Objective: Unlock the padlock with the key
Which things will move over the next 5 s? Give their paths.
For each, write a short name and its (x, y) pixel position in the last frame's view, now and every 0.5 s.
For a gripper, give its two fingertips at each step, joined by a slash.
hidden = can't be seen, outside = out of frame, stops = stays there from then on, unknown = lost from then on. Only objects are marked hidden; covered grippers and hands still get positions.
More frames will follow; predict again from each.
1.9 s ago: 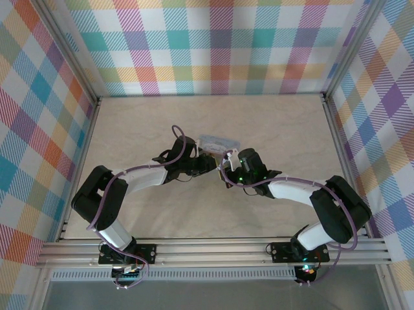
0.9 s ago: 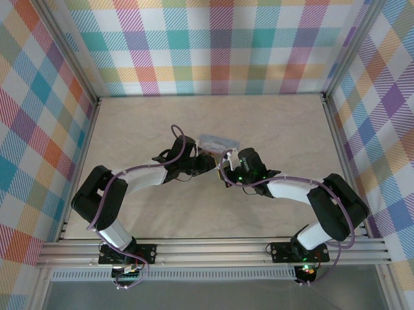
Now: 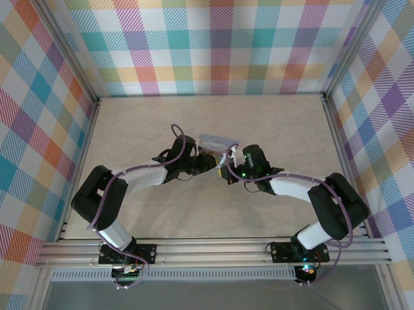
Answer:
robot's left gripper: (214, 165)/(217, 164) (214, 166)/(217, 164) (215, 165)/(217, 163) (215, 164)/(218, 163) (217, 168)/(220, 166) (215, 172)/(222, 168) (202, 168)/(212, 160) (203, 171)/(209, 163) (206, 172)/(210, 165) (209, 173)/(213, 167) (212, 171)/(215, 167)

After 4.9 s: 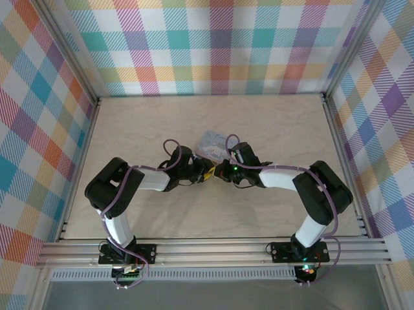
robot's right gripper: (214, 174)/(214, 174) (212, 173)/(214, 174) (215, 172)/(219, 174) (225, 163)/(237, 167) (235, 160)/(255, 158) (230, 165)/(250, 156) (222, 184)/(236, 164) (219, 190)/(228, 168) (212, 187)/(218, 168) (213, 179)/(216, 170) (215, 177)/(218, 171)

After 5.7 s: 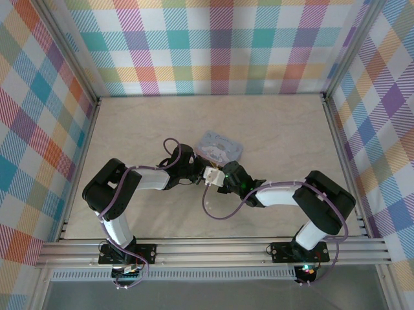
robot's left gripper: (213, 170)/(214, 169) (213, 170)/(214, 169) (213, 169)/(214, 168) (213, 169)/(214, 168) (213, 169)/(214, 168) (212, 172)/(215, 167) (205, 170)/(212, 161) (186, 161)/(197, 151) (182, 151)/(193, 142) (192, 149)/(202, 142) (198, 153)/(207, 146)
robot's right gripper: (215, 175)/(217, 171) (217, 175)/(218, 172) (217, 173)/(217, 173) (216, 174)/(216, 174) (216, 175)/(216, 175) (218, 175)/(218, 175) (221, 180)/(221, 180) (222, 181)/(223, 181) stops

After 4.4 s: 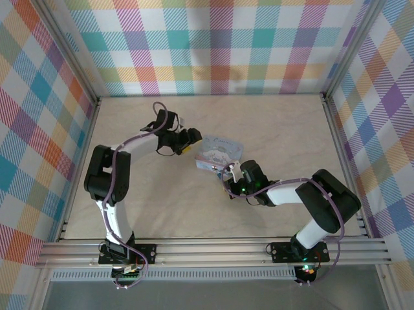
light blue tin box: (219, 154) (219, 155) (219, 155) (216, 156) (212, 158) stops
robot's left gripper: (191, 148)/(201, 140) (198, 153)/(207, 146) (198, 152)/(206, 147) (194, 155)/(203, 150) (189, 161)/(198, 156) (187, 166)/(196, 161) (189, 167)/(197, 161) (190, 167)/(198, 162) stops
robot's right gripper: (224, 183)/(224, 183) (224, 184)/(224, 184) (224, 184)/(228, 182) (224, 176)/(230, 174) (224, 167)/(229, 165) (224, 164)/(231, 162) (222, 175)/(228, 172) (220, 181)/(225, 179) (220, 181)/(224, 179) (221, 179)/(222, 179) (225, 178)/(226, 178)

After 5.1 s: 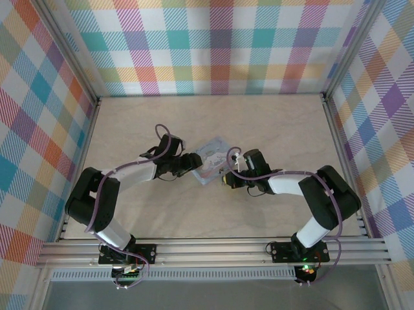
light blue tin box: (212, 161) (214, 162) (214, 162) (212, 159) (211, 155) (209, 152) (207, 147) (204, 144) stops
small blue padlock: (225, 178) (227, 177) (228, 176) (229, 175) (231, 173) stops
small metal key: (223, 184) (225, 184) (224, 183) (225, 179) (225, 176) (226, 172) stops
robot's left gripper: (191, 169)/(201, 165) (193, 173)/(203, 168) (194, 174)/(204, 169) (193, 174)/(204, 169) (192, 174)/(204, 169) (186, 163)/(197, 158) (181, 153)/(193, 148) (169, 142)/(184, 136) (128, 152)/(150, 142) (110, 163)/(132, 150) (114, 162)/(137, 151)
robot's right gripper: (226, 178)/(226, 178) (229, 178)/(229, 178) (229, 176)/(229, 176) (229, 169)/(229, 169) (231, 164)/(232, 164) (241, 161)/(249, 162) (250, 168)/(260, 169) (256, 164)/(270, 166) (267, 156)/(290, 160) (276, 159)/(300, 161) (271, 156)/(294, 156)

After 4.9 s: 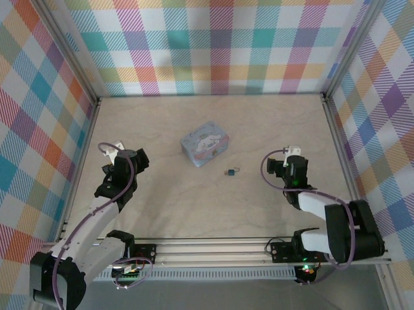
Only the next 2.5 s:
robot's left gripper: (113, 163)/(136, 152) (117, 162)/(140, 154) (121, 159)/(145, 154) (129, 154)/(151, 152) stops
robot's right gripper: (274, 158)/(296, 159) (273, 149)/(295, 148) stops

